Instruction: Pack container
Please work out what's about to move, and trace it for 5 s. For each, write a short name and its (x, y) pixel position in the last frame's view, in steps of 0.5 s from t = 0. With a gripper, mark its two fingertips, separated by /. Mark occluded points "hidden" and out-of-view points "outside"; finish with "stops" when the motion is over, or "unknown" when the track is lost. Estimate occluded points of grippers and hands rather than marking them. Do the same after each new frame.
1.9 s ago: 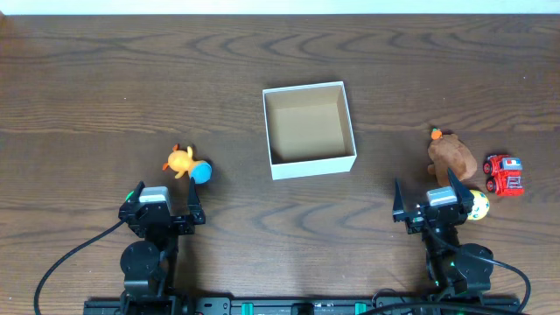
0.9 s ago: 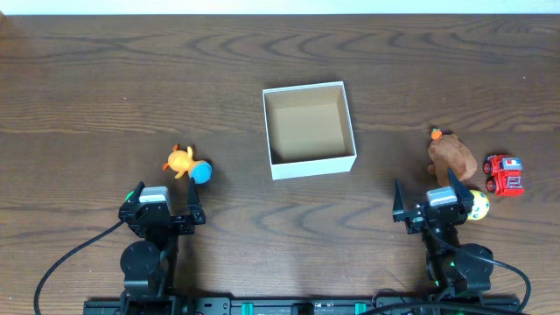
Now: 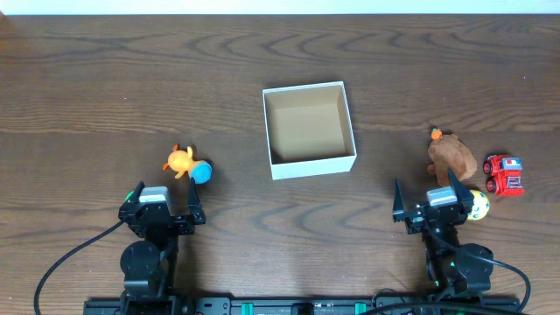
robot's left gripper: (146, 184)/(192, 180) (147, 185)/(191, 179) (123, 125)/(172, 113) (132, 108)/(179, 95) stops
robot's right gripper: (396, 180)/(445, 170) (398, 176)/(445, 170) (447, 146)/(503, 153) (511, 136)/outside (506, 156)/(551, 159) (497, 165)/(533, 168) (500, 163)/(530, 166) (497, 161)/(529, 165) (493, 166)/(521, 169) (500, 164)/(518, 167) (501, 163)/(519, 166)

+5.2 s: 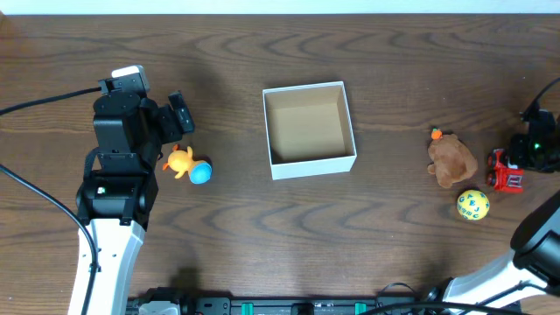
red toy fire truck: (505, 171) (438, 132) (351, 91) (324, 115) (325, 127) (325, 127) (325, 127) (325, 127) (325, 127) (324, 127) (319, 126)
brown capybara plush: (452, 158) hidden hidden (452, 158) (452, 158) (452, 158) (451, 158) (436, 137) (360, 61) (293, 112) (287, 130)
robot's right gripper: (505, 159)/(524, 162) (478, 105)/(500, 104) (337, 71)/(357, 66) (316, 109)/(333, 108) (304, 112)/(342, 111) (396, 43)/(447, 44) (444, 145)/(487, 146) (452, 134)/(453, 134) (344, 65)/(345, 65) (298, 112)/(299, 112) (276, 126)/(298, 124)

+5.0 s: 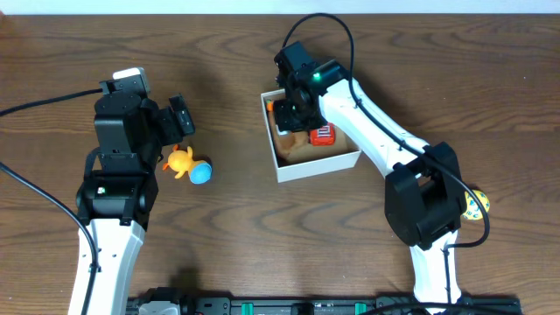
orange toy duck with blue cap: (187, 164) (187, 164) (187, 164) (188, 165) (190, 156) (219, 116) (310, 118) (317, 129) (323, 140) (328, 149) (328, 149)
robot's left gripper: (132, 111)/(179, 97) (132, 111)/(179, 97) (145, 136)/(185, 114) (177, 175)/(207, 149) (198, 173)/(200, 171) (232, 91)/(233, 91) (315, 121)/(323, 127) (274, 99)/(312, 118) (141, 116)/(183, 96) stops
robot's right gripper: (276, 126)/(298, 124) (313, 72)/(354, 74) (480, 75)/(522, 100) (477, 83)/(520, 106) (477, 84)/(520, 106) (477, 84)/(520, 106) (476, 85)/(520, 107) (475, 86)/(519, 107) (466, 98)/(513, 116) (513, 131)/outside (466, 182)/(501, 215)

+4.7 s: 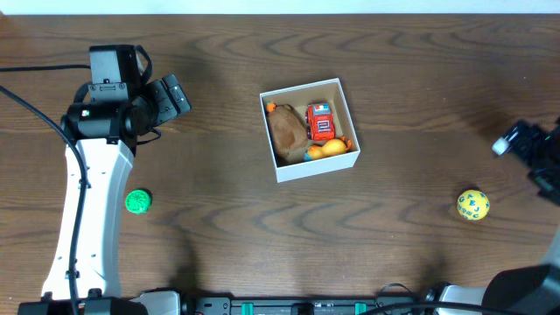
yellow ball with blue markings: (473, 205) (473, 205) (469, 202) (415, 148) (361, 94) hidden (327, 144) stops
robot's left gripper: (139, 117)/(179, 95) (139, 117)/(179, 95) (139, 118)/(179, 95) (139, 118)/(179, 95) (140, 124)/(180, 102) (140, 125)/(180, 102) (140, 126)/(180, 103) (141, 146)/(182, 123) (115, 194)/(149, 160) (117, 234)/(141, 198) (118, 217)/(144, 184)
robot's right gripper: (498, 155)/(539, 191) (458, 189)/(490, 221) (468, 194)/(479, 205) (470, 130)/(484, 137) (349, 101)/(362, 95) (311, 149)/(340, 131) (340, 120)/(380, 104) (414, 101)/(458, 109) (449, 110)/(493, 125) (449, 112)/(493, 127) (448, 117)/(492, 132)

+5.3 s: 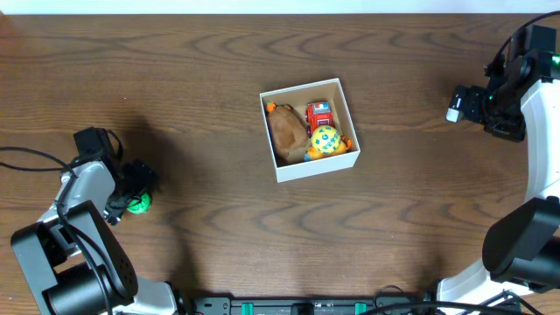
round green toy: (137, 201) (137, 201) (139, 202) (140, 193) hidden hidden hidden (292, 160) stops
robot's left gripper: (122, 213)/(149, 182) (126, 209)/(146, 186) (130, 209)/(146, 191) (132, 209)/(146, 194) (170, 120)/(189, 110) (286, 116)/(307, 120) (277, 131)/(306, 136) (192, 105)/(236, 98) (148, 114)/(191, 98) (140, 176)/(190, 167) (146, 207)/(194, 199)
robot's right gripper: (448, 117)/(492, 132) (448, 117)/(492, 132) (448, 117)/(492, 132) (448, 117)/(492, 132) (448, 117)/(492, 132) (447, 118)/(492, 133) (447, 119)/(492, 134) (411, 92)/(457, 96) (407, 67)/(456, 68) (438, 118)/(490, 131) (425, 172)/(473, 186)

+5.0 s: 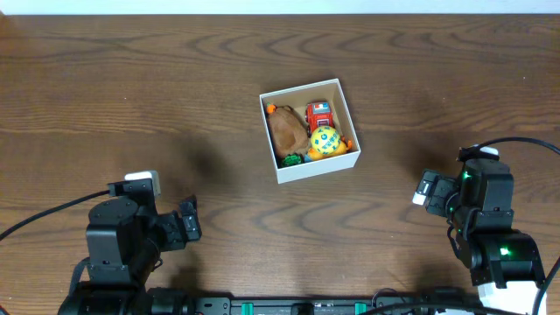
robot's left gripper: (146, 207)/(194, 199) (146, 207)/(194, 199) (146, 207)/(194, 199) (146, 207)/(194, 199) (146, 207)/(194, 199) (146, 207)/(194, 199) (146, 207)/(194, 199) (146, 205)/(193, 197) (150, 179)/(196, 176) stops
robot's right gripper: (425, 172)/(473, 186) (425, 173)/(472, 186) (421, 167)/(467, 179) (411, 175)/(456, 179) (409, 176)/(459, 173) stops

